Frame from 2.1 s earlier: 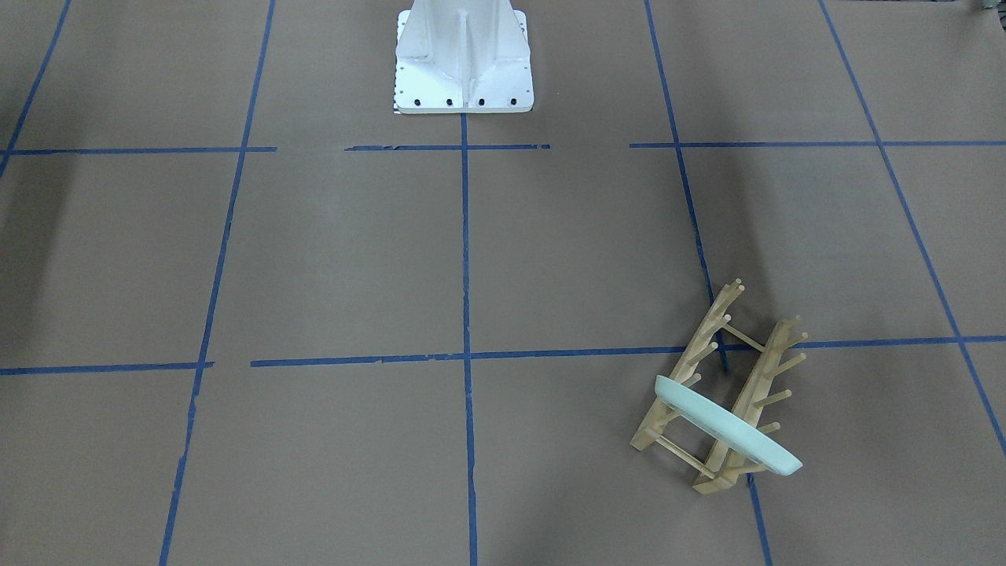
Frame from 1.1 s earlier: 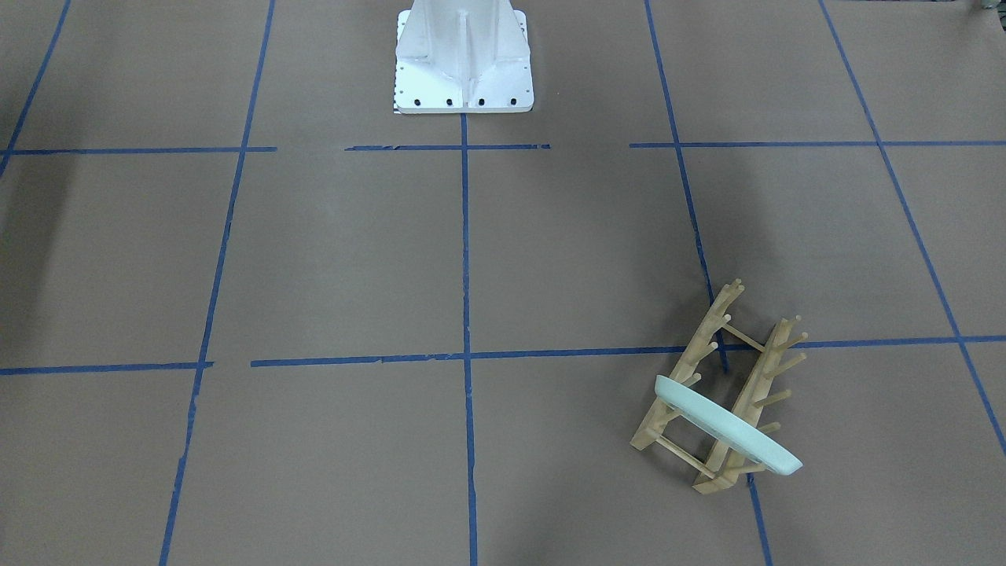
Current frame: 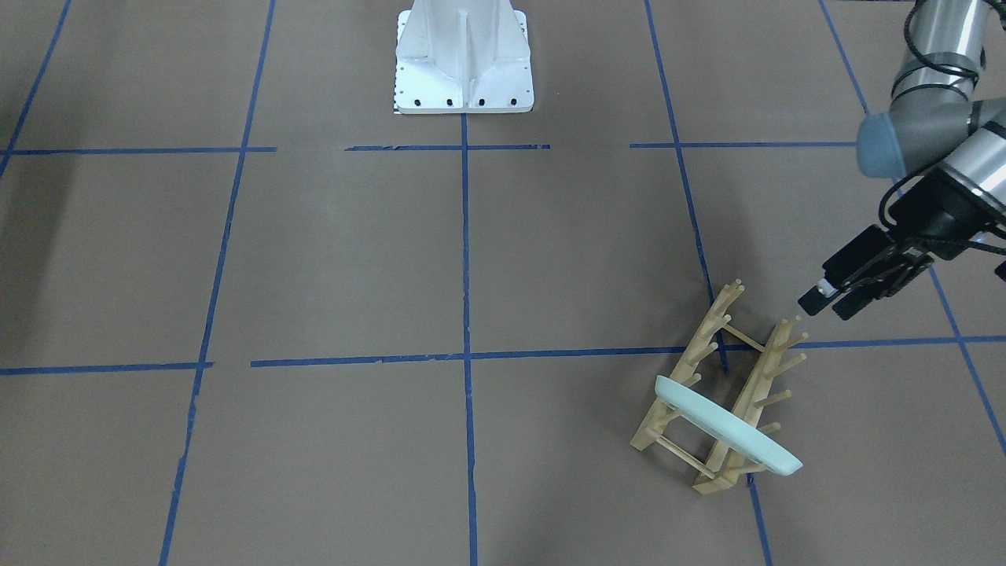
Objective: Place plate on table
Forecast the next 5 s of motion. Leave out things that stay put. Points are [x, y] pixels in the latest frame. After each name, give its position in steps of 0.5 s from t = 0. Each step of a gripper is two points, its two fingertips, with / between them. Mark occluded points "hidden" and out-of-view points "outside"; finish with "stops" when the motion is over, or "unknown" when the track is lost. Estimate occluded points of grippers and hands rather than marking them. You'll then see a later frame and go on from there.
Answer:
light blue plate: [725, 426] [725, 426] [725, 426] [725, 426] [725, 426] [719, 419] [721, 410] [753, 381] [785, 349] [732, 289] [646, 219]
wooden dish rack: [720, 388] [720, 388] [720, 388] [720, 388] [720, 388] [704, 379] [682, 365] stops
robot's left gripper: [837, 316]/[805, 310] [726, 341]/[717, 355] [707, 366]/[705, 387] [708, 389]/[703, 409] [704, 401]/[701, 411] [704, 405]/[702, 410] [718, 405]/[718, 405] [769, 391]/[769, 391] [814, 346]/[815, 346] [760, 265]/[759, 264] [594, 194]/[592, 194]

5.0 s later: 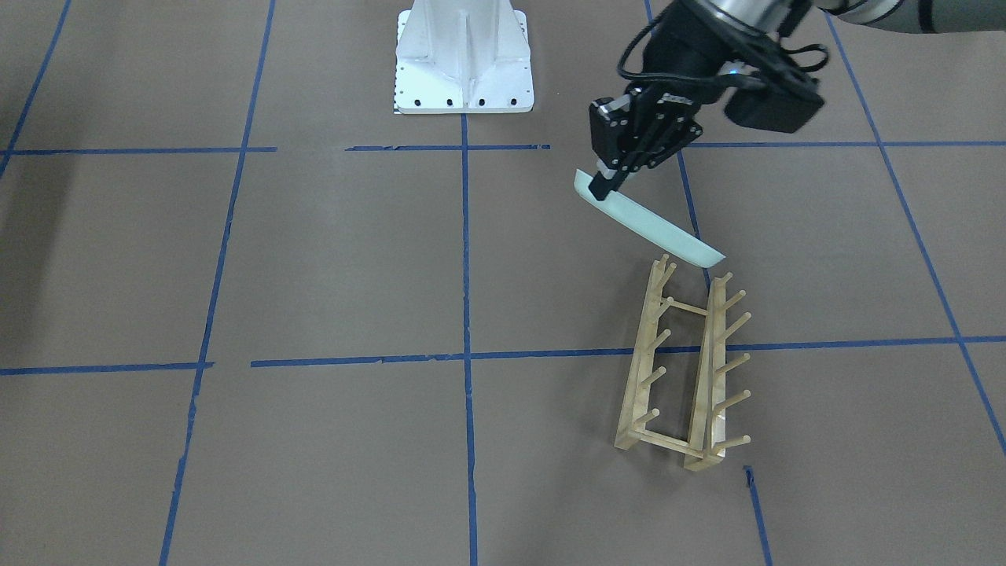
light blue plate: [648, 220] [603, 202] [579, 201] [569, 210] stops
robot's left gripper: [599, 196]/[597, 196] [533, 169]/[531, 169] [527, 181]/[525, 180] [528, 189]/[525, 188] [533, 176]/[495, 169] [621, 204]/[554, 186] [814, 247]/[733, 219] outside outside outside outside

